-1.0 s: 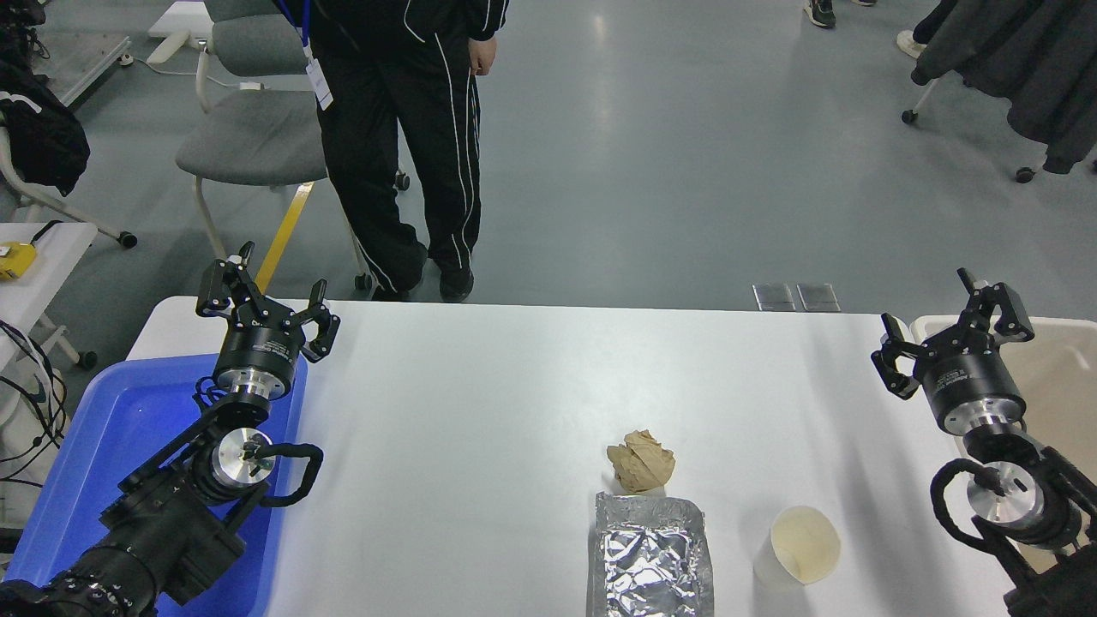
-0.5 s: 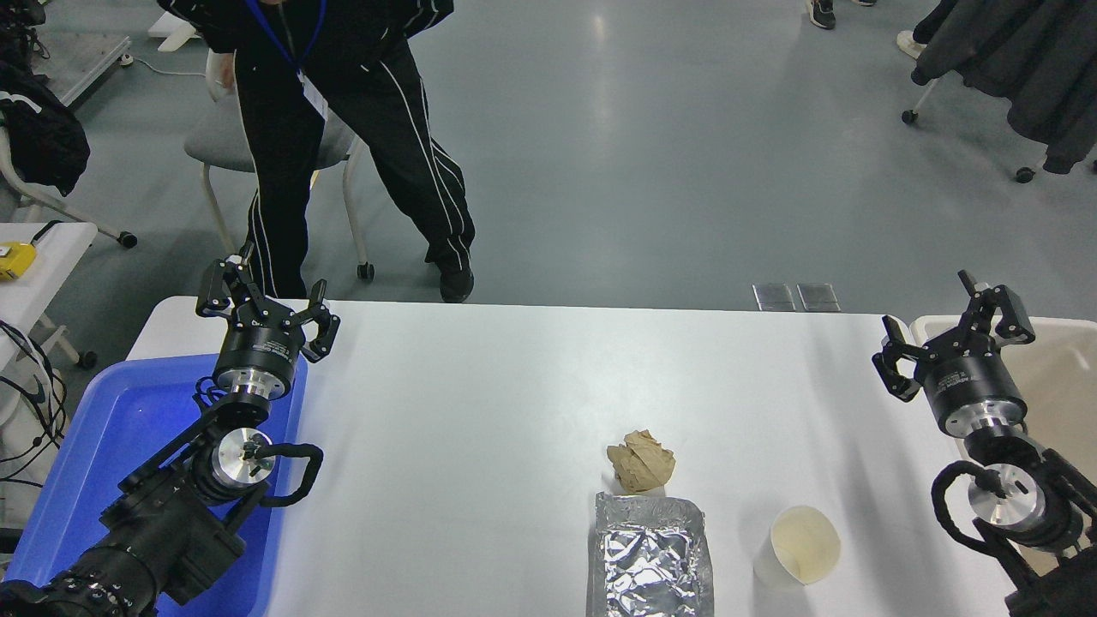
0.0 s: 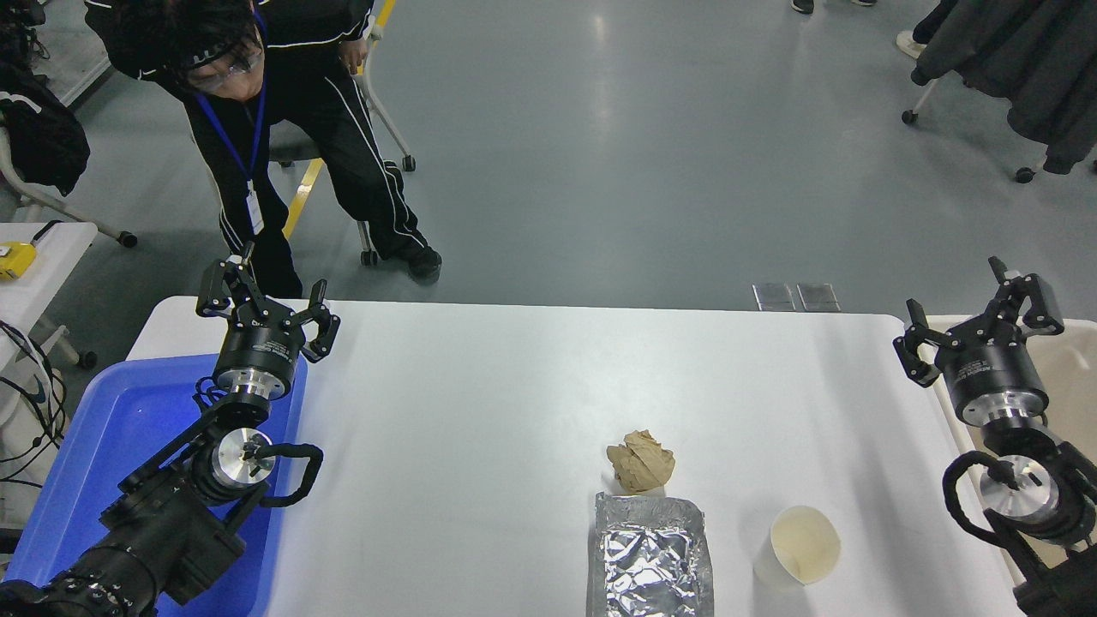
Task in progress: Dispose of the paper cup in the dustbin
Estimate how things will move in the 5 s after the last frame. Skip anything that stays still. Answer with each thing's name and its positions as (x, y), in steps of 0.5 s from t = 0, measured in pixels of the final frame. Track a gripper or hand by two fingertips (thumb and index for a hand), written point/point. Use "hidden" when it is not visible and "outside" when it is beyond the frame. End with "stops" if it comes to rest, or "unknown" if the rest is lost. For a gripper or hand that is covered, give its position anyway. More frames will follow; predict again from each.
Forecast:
right gripper: (912, 302)/(994, 259) (922, 295)/(1008, 254) (905, 307)/(984, 262) (862, 292)/(913, 232) (872, 307)/(847, 252) (823, 346)/(823, 337) (816, 460)/(794, 448) (825, 523)/(799, 509) (821, 539)/(795, 525) (810, 555)/(784, 542) (818, 557)/(793, 538)
human hand on the left: outside outside outside (208, 69)/(199, 86) (261, 77)/(259, 96) (289, 79)/(296, 96) (303, 83)/(311, 96) stops
human hand on the right: (345, 62)/(353, 72) (348, 62)/(355, 72) (338, 57)/(348, 67) (288, 62)/(295, 74) (286, 79)/(290, 91) (290, 75)/(296, 89) stops

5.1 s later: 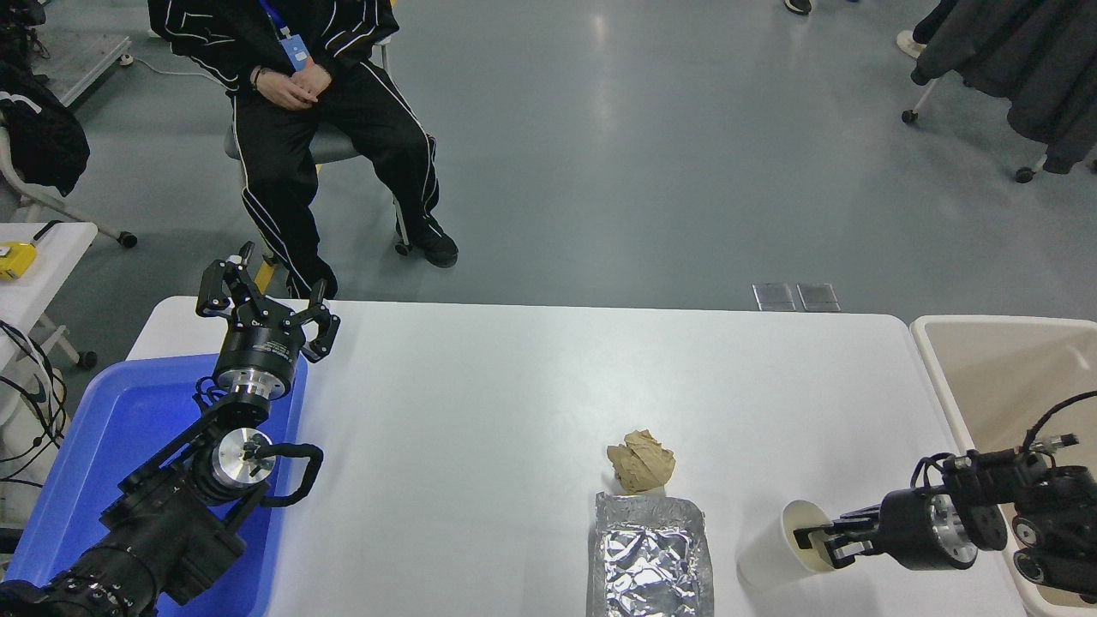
white paper cup: (785, 545) (785, 515) (782, 330) (868, 212) (1040, 255) (1095, 310) hidden (1062, 479) (1006, 526) hidden hidden
right gripper: (821, 557)/(795, 536) (817, 523)/(795, 506) (814, 344)/(794, 328) (894, 233)/(882, 216) (1013, 238)/(1003, 221) outside outside (1068, 485)/(1056, 464) (1094, 499)/(1064, 449) outside outside

